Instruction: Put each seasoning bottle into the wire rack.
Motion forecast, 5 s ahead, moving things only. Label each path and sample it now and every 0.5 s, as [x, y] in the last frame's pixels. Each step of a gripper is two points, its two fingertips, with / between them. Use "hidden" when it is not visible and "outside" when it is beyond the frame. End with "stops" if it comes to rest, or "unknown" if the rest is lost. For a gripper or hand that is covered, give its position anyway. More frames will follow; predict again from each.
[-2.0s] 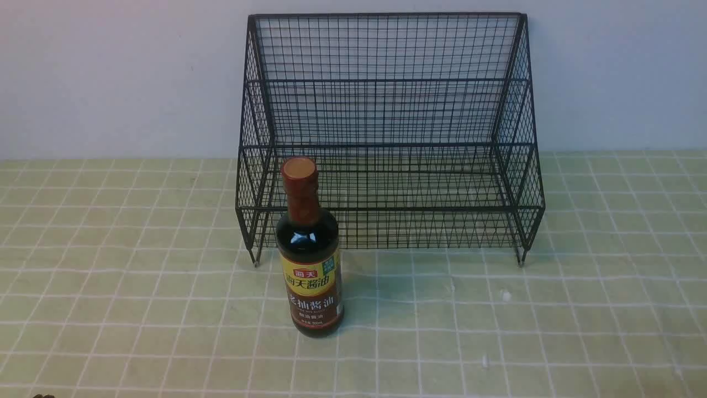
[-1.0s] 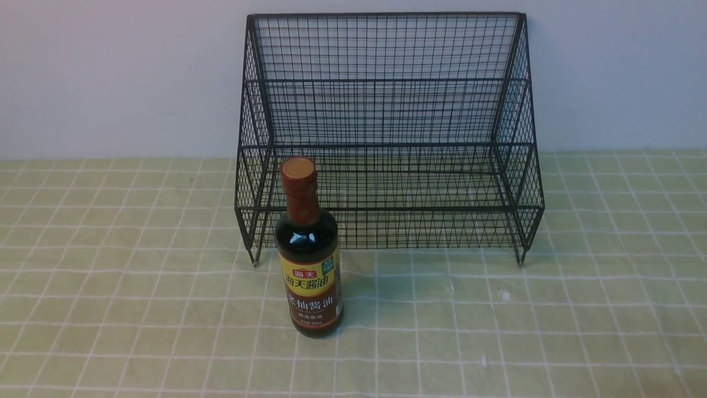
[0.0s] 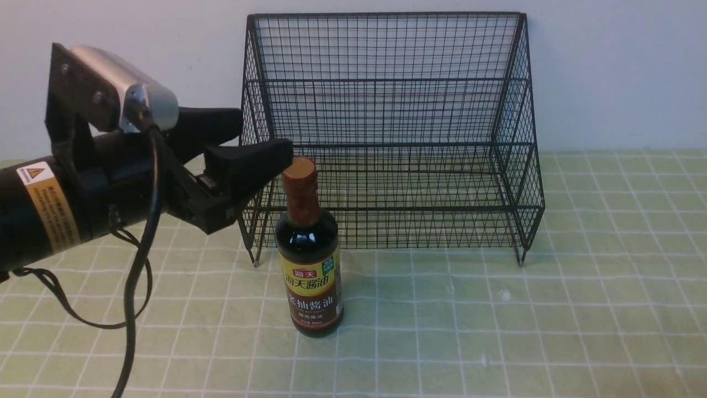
dark soy sauce bottle: [309, 255] [309, 255] [309, 255] [309, 255] [309, 255] [295, 234] [266, 95] [248, 30] [278, 50] [296, 89] [311, 121]
robot's left gripper: [246, 125]/[287, 150] [274, 144]/[312, 173] [284, 157]/[319, 185] [294, 175]/[326, 201] [306, 188]/[328, 207] [296, 169]/[312, 180] outside outside outside [305, 19]/[320, 29] [308, 47]/[328, 54]

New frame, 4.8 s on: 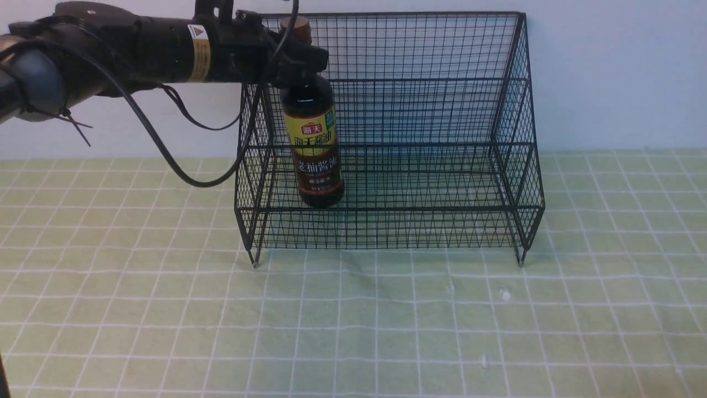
robot's left gripper: [310, 51]/[325, 56] [306, 21]/[335, 29] outside outside outside outside outside outside outside outside outside

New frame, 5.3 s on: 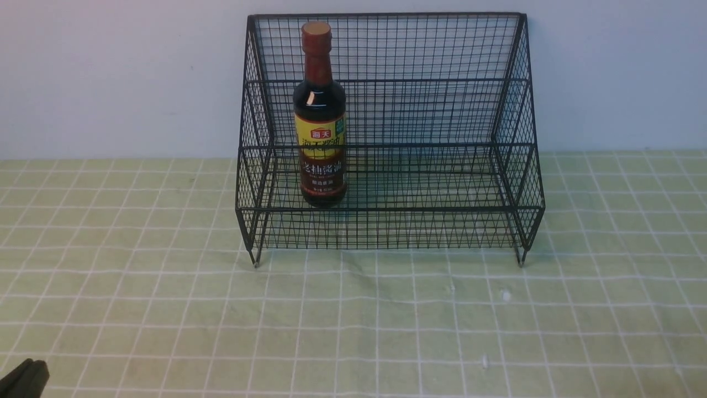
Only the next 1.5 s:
robot's left gripper: [32, 379]/[32, 379] outside stops

